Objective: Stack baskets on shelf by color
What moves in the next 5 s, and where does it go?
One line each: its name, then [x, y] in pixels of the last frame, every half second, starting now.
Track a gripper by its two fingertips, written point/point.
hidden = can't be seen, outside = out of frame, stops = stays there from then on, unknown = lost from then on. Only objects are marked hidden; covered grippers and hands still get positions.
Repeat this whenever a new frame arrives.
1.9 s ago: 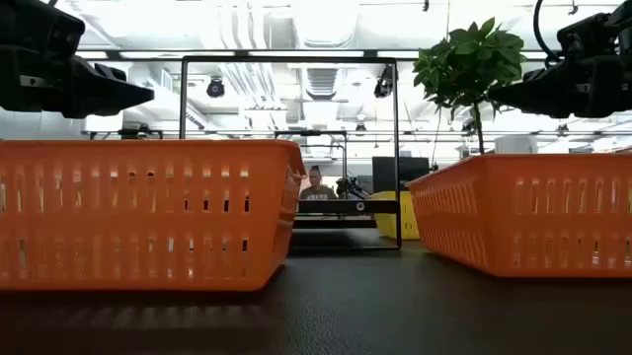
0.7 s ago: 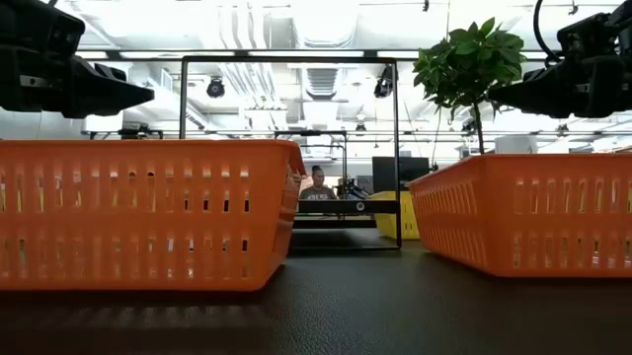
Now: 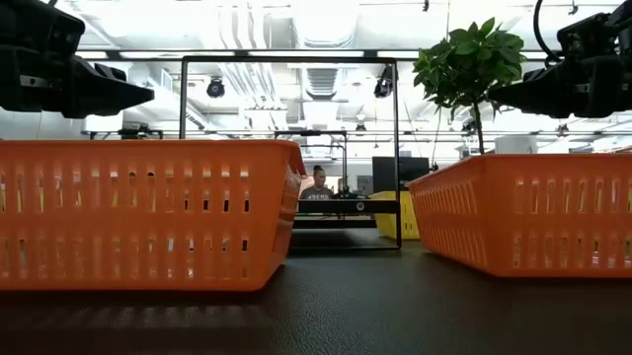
left gripper: [153, 96]/[152, 93] [153, 96]/[152, 93] [153, 96]/[152, 93] [153, 96]/[152, 93] [153, 96]/[152, 93] [152, 56]/[130, 95] [149, 14]/[120, 86] [147, 0]/[122, 72] [148, 0]/[126, 61] [122, 31]/[115, 51] [96, 62]/[103, 41]
right gripper: [489, 95]/[491, 93] [489, 95]/[491, 93] [489, 95]/[491, 93] [491, 92]/[505, 107] [492, 88]/[520, 122] [493, 87]/[522, 122] [493, 85]/[521, 120] [494, 76]/[520, 115] [495, 62]/[519, 106] [500, 40]/[523, 89] [506, 18]/[526, 73]

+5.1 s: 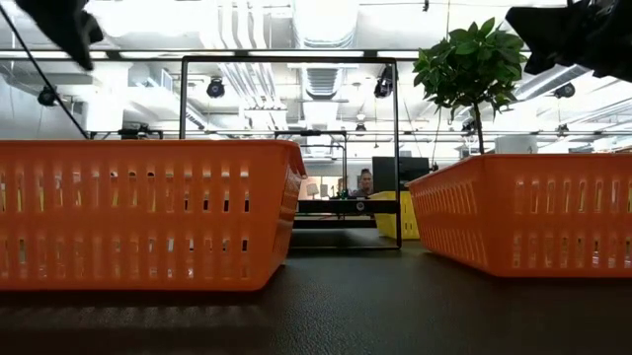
yellow plastic basket: [91, 211] [91, 211] [91, 211] [91, 211] [99, 192] [200, 103] [260, 128] [286, 166] [288, 181] stops
left gripper: [91, 68]/[101, 38] [59, 139]/[89, 137] [51, 201]/[93, 195] [65, 204]/[72, 202] [69, 172]/[75, 170] [174, 86]/[178, 84] [250, 115]/[253, 113] [278, 156]/[281, 154] [278, 172]/[282, 170] [276, 170]/[282, 168] [258, 152]/[267, 149]

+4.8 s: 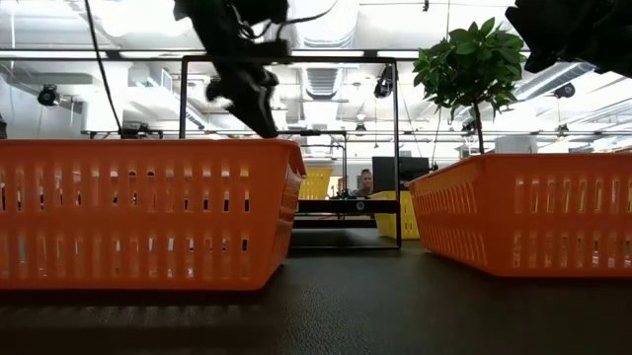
left gripper: [271, 139]/[276, 135] [240, 173]/[253, 169] [263, 176]/[270, 174] [269, 175]/[275, 173] [275, 175]/[280, 173] [277, 173]/[282, 171] [285, 144]/[288, 142] [285, 68]/[282, 66] [252, 1]/[241, 1] [222, 6]/[215, 5] [206, 6]/[201, 5]
right gripper: [506, 12]/[525, 68] [505, 13]/[525, 69] [505, 13]/[525, 69] [507, 8]/[528, 64] [509, 3]/[530, 60] [511, 0]/[531, 57] [520, 0]/[534, 51] [525, 0]/[532, 45] [490, 4]/[504, 50] [410, 50]/[428, 67] [387, 131]/[393, 132]

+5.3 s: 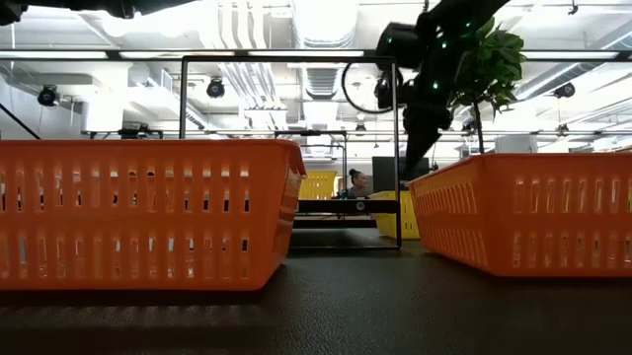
red plastic basket: hidden hidden hidden hidden [423, 172] [402, 140] [376, 100] [326, 122] [309, 141] [306, 161] [308, 176]
right gripper: [406, 173]/[413, 173] [430, 195]/[434, 193] [439, 199]/[442, 197] [434, 204]/[438, 202] [425, 167]/[428, 166] [402, 126]/[406, 125] [377, 84]/[381, 82] [326, 107]/[330, 105] [309, 126]/[312, 125] [305, 127]/[310, 127] [316, 116]/[322, 117]

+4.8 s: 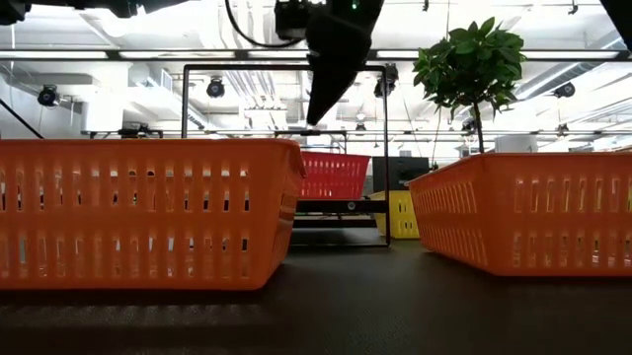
left gripper: [202, 0]/[196, 0] [205, 19]/[201, 18] [208, 38]/[206, 35] [206, 78]/[205, 75] [217, 110]/[218, 106] [228, 126]/[230, 122] [230, 123]/[232, 119] [232, 118]/[234, 114] stops
right gripper: [308, 123]/[314, 124] [328, 106]/[333, 106] [349, 89]/[353, 89] [355, 121]/[359, 121] [324, 133]/[328, 133] [301, 137]/[305, 137] [299, 150]/[304, 149] [301, 161]/[307, 159] [304, 167]/[312, 165] [307, 162]/[314, 160] [344, 161]/[349, 160]

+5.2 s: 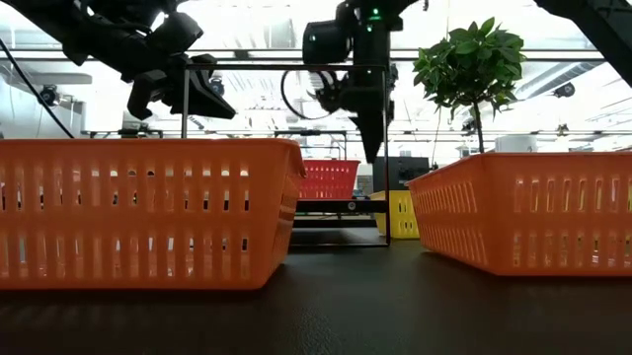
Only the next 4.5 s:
red plastic basket: [306, 180] [302, 180] [291, 180] stops
left gripper: [233, 117]/[235, 113] [233, 117]/[235, 113] [233, 117]/[235, 113] [227, 104]/[215, 102] [223, 94]/[189, 101] [230, 96]/[180, 108] [239, 99]/[204, 101] [255, 131]/[241, 128] [266, 165]/[260, 162] [276, 172]/[272, 169]
right gripper: [368, 163]/[372, 162] [355, 179]/[359, 179] [347, 167]/[352, 167] [340, 127]/[344, 127] [344, 99]/[357, 101] [360, 94]/[382, 95] [366, 97]/[387, 94] [368, 100]/[388, 96] stops

